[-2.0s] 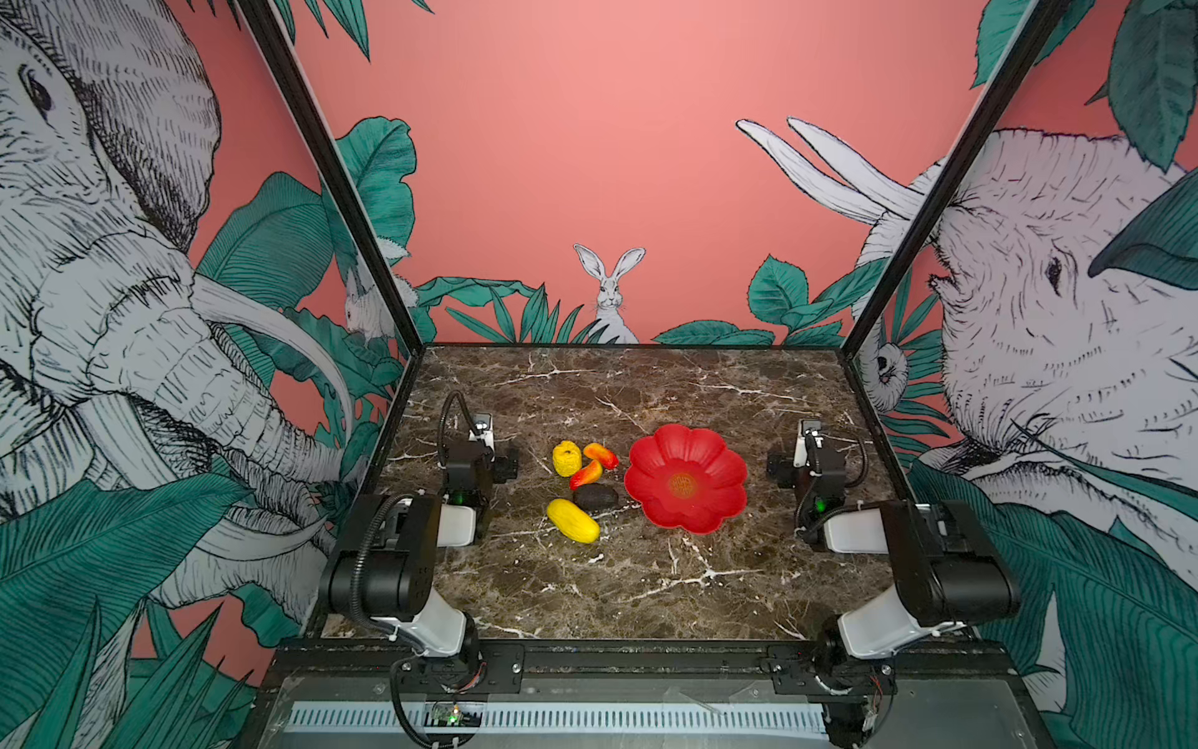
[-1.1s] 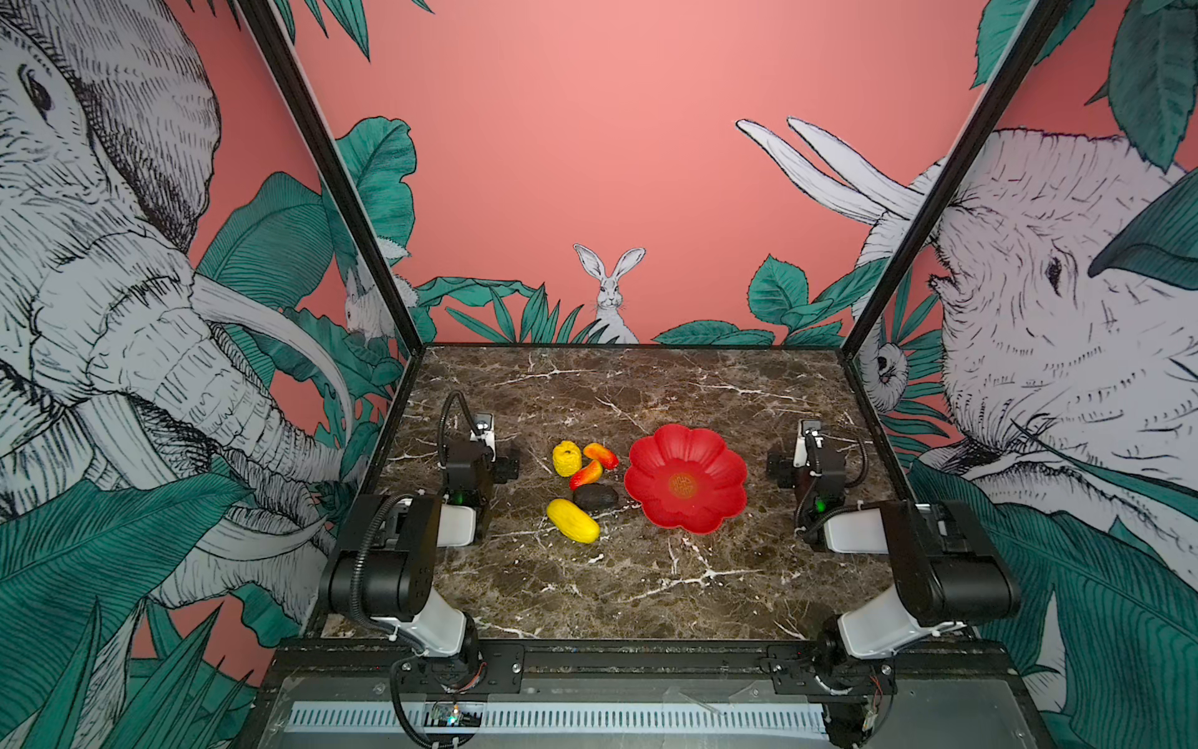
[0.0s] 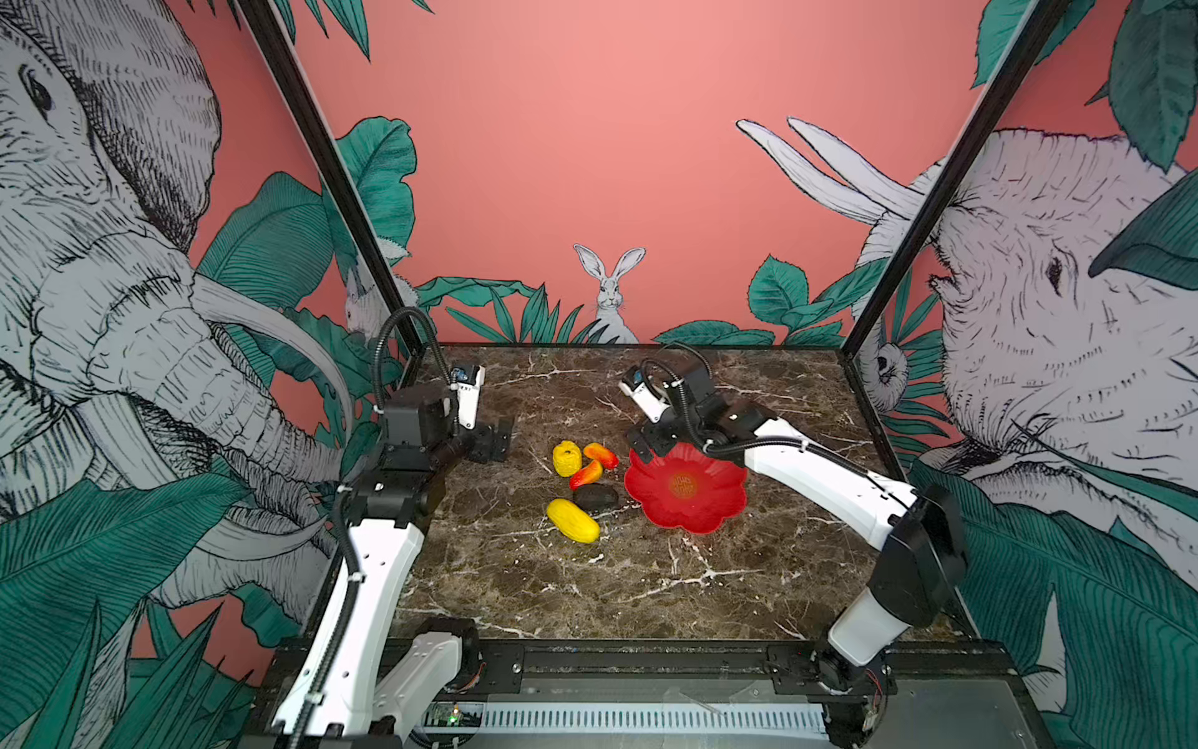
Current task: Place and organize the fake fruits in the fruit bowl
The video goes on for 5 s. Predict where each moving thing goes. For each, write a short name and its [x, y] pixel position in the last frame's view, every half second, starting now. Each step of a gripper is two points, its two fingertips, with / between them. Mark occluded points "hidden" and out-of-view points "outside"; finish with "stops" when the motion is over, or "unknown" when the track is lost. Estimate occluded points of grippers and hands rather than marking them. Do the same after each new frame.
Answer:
dark avocado: [595, 496] [595, 496] [594, 497] [592, 498] [638, 483] [696, 464] [703, 471] [701, 469] hidden hidden [693, 464]
left gripper: [457, 421]/[511, 421] [451, 457]/[507, 457] [454, 466]/[509, 468] stops
right gripper: [625, 444]/[661, 419] [592, 498]/[614, 470] [586, 508]/[603, 479] [586, 511]/[597, 485] [630, 496]/[645, 472] [685, 477]/[705, 456] [691, 485]/[714, 464] [686, 483]/[718, 460] [636, 491]/[666, 465] [574, 517]/[599, 489] [562, 534]/[583, 505]

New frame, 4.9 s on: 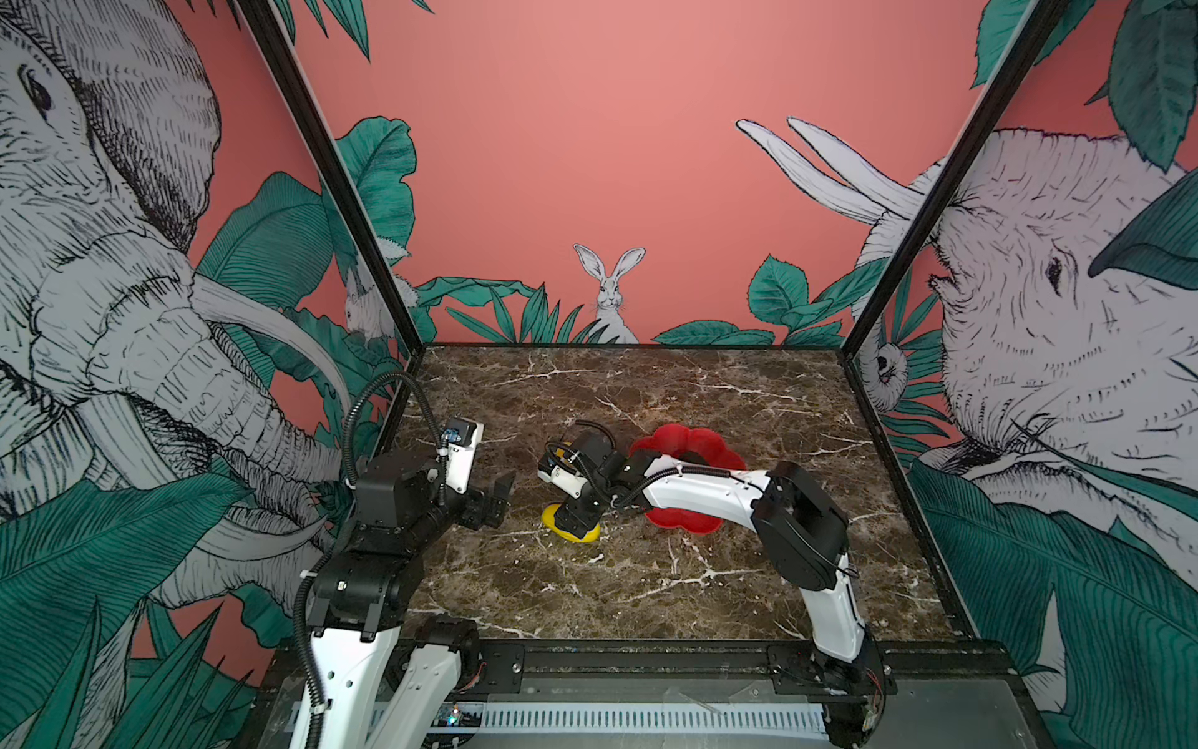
long yellow fruit: [571, 522] [571, 522] [582, 504] [665, 470] [678, 482] stops
round yellow fruit: [567, 457] [567, 457] [567, 457] [567, 457] [567, 457] [567, 457] [567, 457] [567, 457] [567, 457] [566, 458] [613, 459]
right gripper: [562, 534]/[584, 504] [565, 536]/[580, 511] [578, 515]/[593, 492] [658, 482]/[679, 462] [671, 494]/[692, 473] [674, 491]/[694, 472] [665, 481]/[698, 457] [584, 464]/[616, 440] [554, 470]/[584, 446] [558, 471]/[580, 448] [606, 472]/[626, 450]

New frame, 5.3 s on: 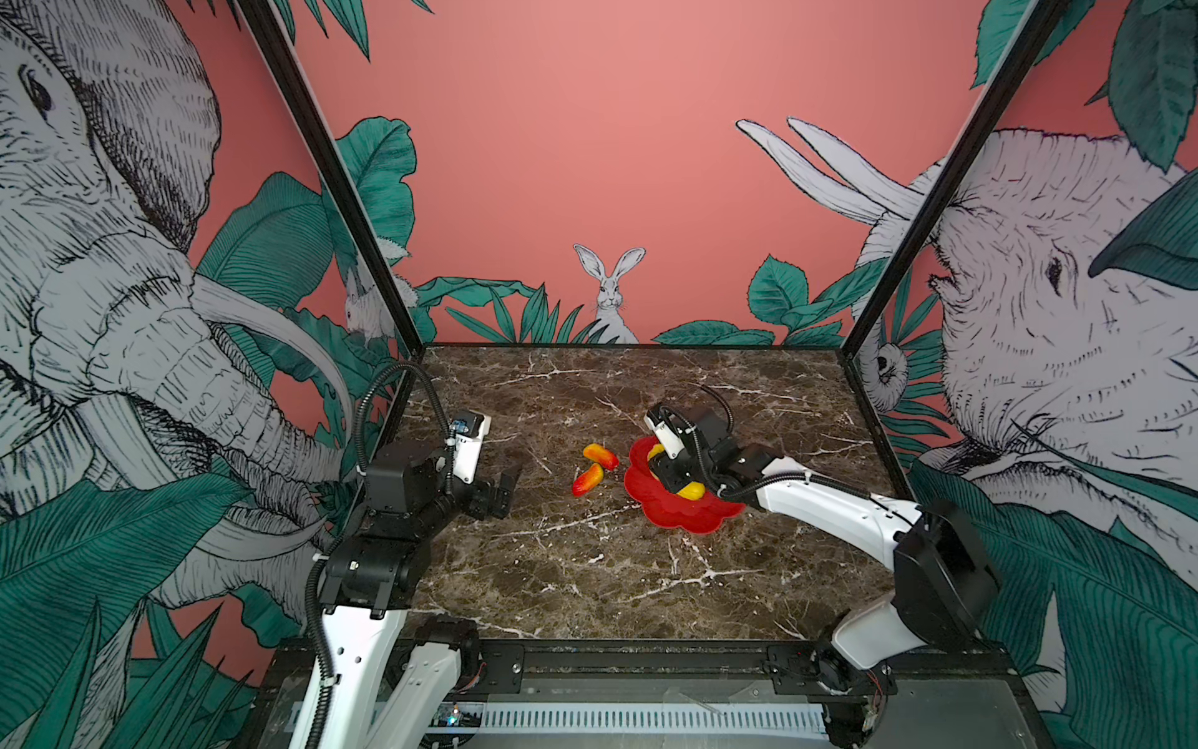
red-orange mango: [601, 455] [601, 455] [601, 455] [601, 455] hidden hidden hidden hidden [673, 458] [725, 471] [726, 476]
right gripper: [653, 472]/[674, 451] [644, 487]/[668, 468] [638, 474]/[669, 452] [613, 467]/[646, 443] [580, 466]/[612, 443] [584, 461]/[612, 442] [591, 463]/[612, 445] [596, 460]/[611, 445] [663, 464]/[683, 453] [714, 474]/[737, 468] [716, 477]/[739, 474]

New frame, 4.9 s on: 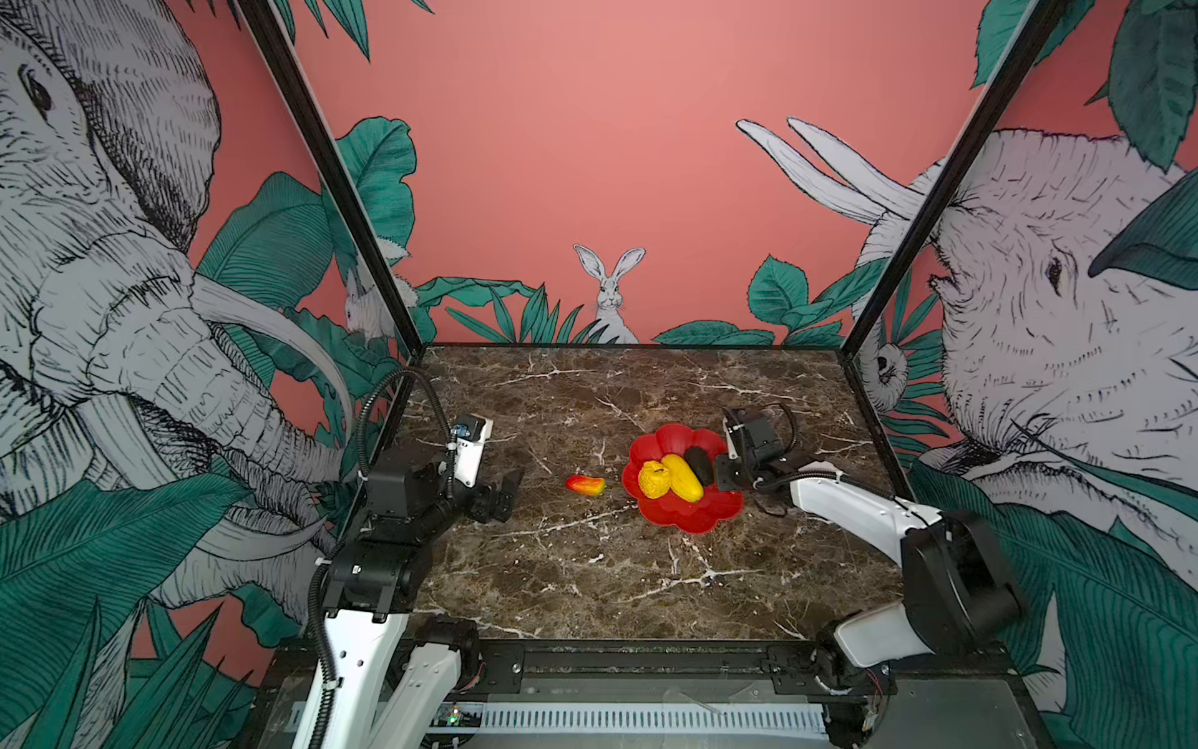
red-orange mango: [586, 483] [586, 483] [586, 483] [586, 483] [586, 483] [591, 482] [632, 484] [688, 506] stops
right gripper: [717, 477]/[739, 474] [712, 467]/[745, 466] [669, 463]/[707, 453] [595, 482]/[623, 459] [578, 496]/[595, 471] [588, 493]/[598, 473] [630, 496]/[642, 475] [686, 518]/[699, 497] [681, 515]/[700, 491] [723, 489]/[760, 473] [783, 465]/[831, 467]

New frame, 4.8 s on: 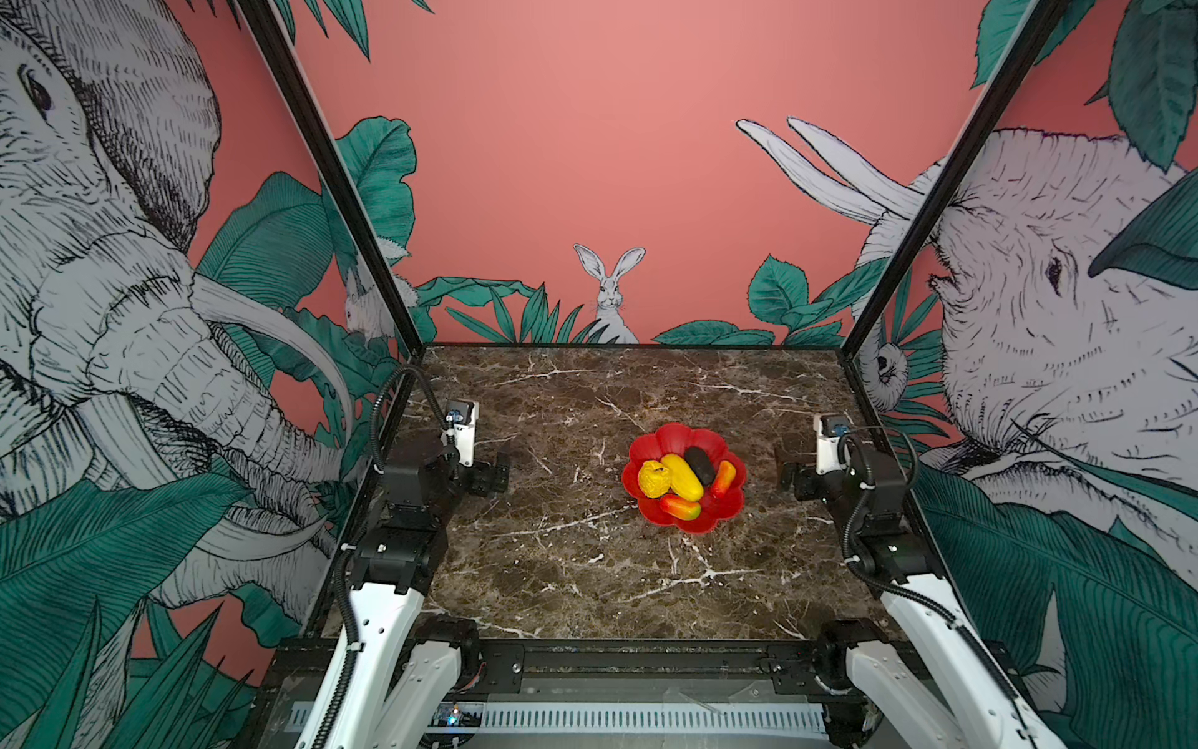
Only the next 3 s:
right gripper: [784, 464]/[835, 466] [781, 466]/[826, 468] [776, 457]/[821, 459] stops

